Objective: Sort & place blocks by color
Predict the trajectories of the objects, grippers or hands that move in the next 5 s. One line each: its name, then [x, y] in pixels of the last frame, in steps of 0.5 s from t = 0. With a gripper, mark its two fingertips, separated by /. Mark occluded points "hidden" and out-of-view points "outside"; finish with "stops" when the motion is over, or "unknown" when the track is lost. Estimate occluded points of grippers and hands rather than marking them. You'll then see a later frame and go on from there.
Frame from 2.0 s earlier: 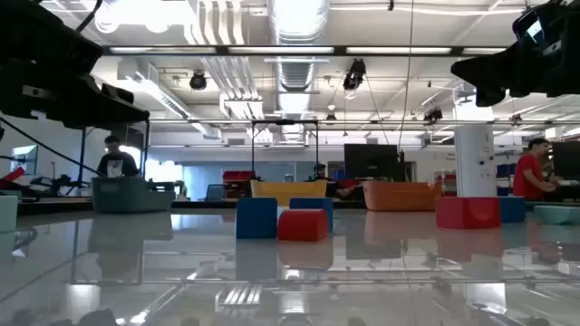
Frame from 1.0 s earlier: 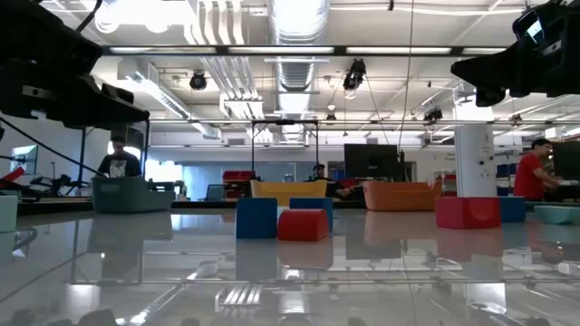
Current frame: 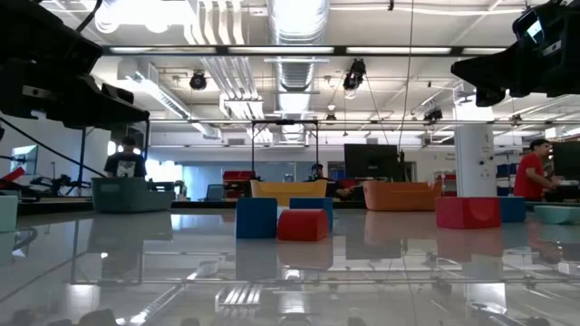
robot's left gripper: [142, 130]/[141, 130] [148, 123]/[147, 123] [154, 20]/[154, 19] outside [264, 21]/[264, 20] [264, 116]/[263, 116] [271, 181]/[266, 183] [296, 193]/[279, 203] [291, 190]/[272, 198] [294, 182]/[275, 188] [288, 199]/[266, 203]
robot's right gripper: [454, 84]/[452, 85] [457, 83]/[455, 85] [451, 83]/[450, 86] [462, 10]/[460, 13] outside outside outside outside stops

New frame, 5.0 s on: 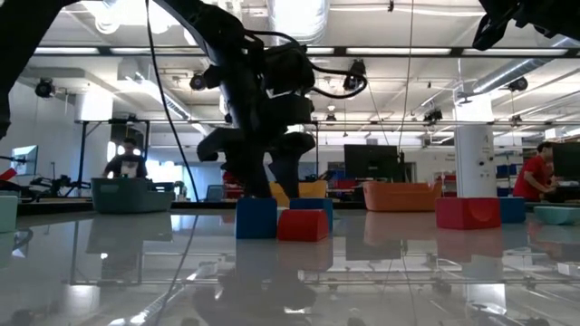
mint green flat block: [270, 213] [269, 213] [267, 214] [259, 199] [281, 145] [291, 149] hidden hidden hidden hidden hidden
robot's left gripper: [288, 199]/[266, 203] [285, 208]/[266, 211] [268, 219]/[258, 221] [262, 202]/[257, 204] [279, 134]/[280, 135] [290, 163]/[292, 165] [291, 157]/[296, 160] [316, 70]/[321, 62] [257, 78]/[258, 65] [209, 95]/[212, 87] [202, 105]/[209, 95]
robot's right gripper: outside outside outside outside outside outside outside outside outside outside/[418, 3] [417, 1]/[415, 4]

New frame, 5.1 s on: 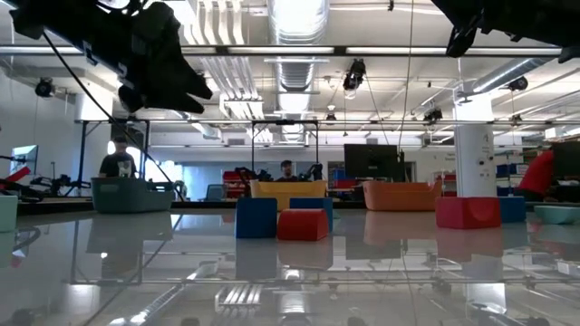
red arch block: [468, 213] [468, 213] [468, 213] [468, 213] [468, 213] [468, 213] [467, 213] [462, 210] [452, 204] [406, 162] [401, 168]
robot's left gripper: [200, 109]/[208, 97] [189, 134]/[196, 127] [211, 99]/[216, 94] [212, 89]/[216, 84] [212, 88]/[216, 84] [211, 89]/[216, 85] [211, 89]/[215, 86] [211, 90]/[215, 86] [211, 89]/[215, 86] [212, 89]/[215, 86] [214, 86]/[218, 82]
robot's right gripper: outside [412, 4]/[410, 7] [404, 55]/[403, 58] [453, 109]/[451, 110] [479, 134]/[468, 138] [482, 182]/[443, 182] [478, 228]/[439, 221] [476, 242]/[444, 236] [458, 224]/[441, 221] [395, 158]/[390, 159] [400, 174]/[398, 173]

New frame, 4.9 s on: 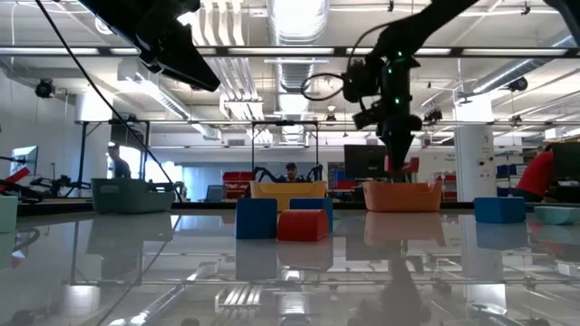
red arch block: [401, 165] [401, 183] hidden hidden hidden hidden hidden hidden hidden hidden hidden
robot's right gripper: [398, 170]/[396, 169] [397, 186]/[395, 185] [396, 185]/[395, 183] [371, 148]/[372, 148] [315, 128]/[316, 130] [300, 133]/[302, 134] [303, 140]/[305, 142] [315, 191]/[311, 184] [319, 210]/[314, 205] stops

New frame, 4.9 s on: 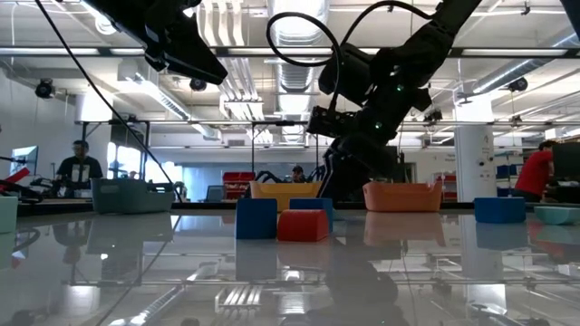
mint green triangular block: [324, 214] [307, 179] hidden hidden hidden hidden hidden hidden hidden hidden hidden
robot's left gripper: [219, 80]/[224, 75] [219, 80]/[224, 75] [219, 80]/[224, 75] [221, 78]/[226, 72] [164, 126]/[175, 114] outside outside outside outside outside outside
robot's right gripper: [318, 211]/[316, 208] [301, 174]/[300, 173] [301, 152]/[302, 150] [302, 155]/[306, 153] [301, 132]/[303, 133] [309, 139]/[308, 142] [318, 136]/[315, 140] [340, 102]/[335, 113] [356, 95]/[351, 103] [352, 94]/[347, 101] [335, 79]/[328, 83]

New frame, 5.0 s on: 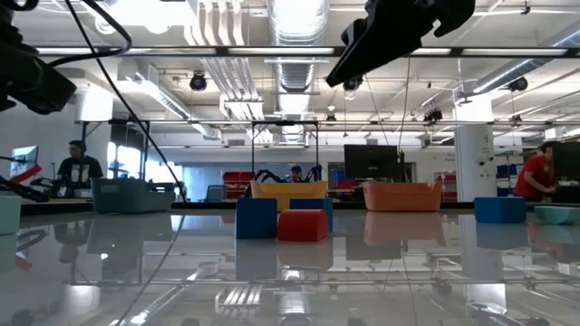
blue rectangular block: hidden hidden hidden [41, 130] [123, 122] [172, 118] hidden hidden hidden hidden hidden
robot's left gripper: outside outside outside [53, 132]/[62, 131] [189, 71]/[194, 70] [152, 145]/[159, 149] [141, 169]/[152, 176] [156, 148]/[169, 149] [183, 123]/[187, 117] [190, 121]/[190, 117] [187, 114]/[185, 116]
robot's right gripper: [335, 79]/[328, 83] [335, 79]/[326, 81] [337, 83]/[329, 85] [343, 103]/[335, 102] [334, 58]/[327, 58] [349, 40]/[346, 41] [356, 42]/[353, 43] [342, 50]/[340, 50] [333, 80]/[332, 84] [327, 184]/[328, 182] [303, 164]/[318, 168]

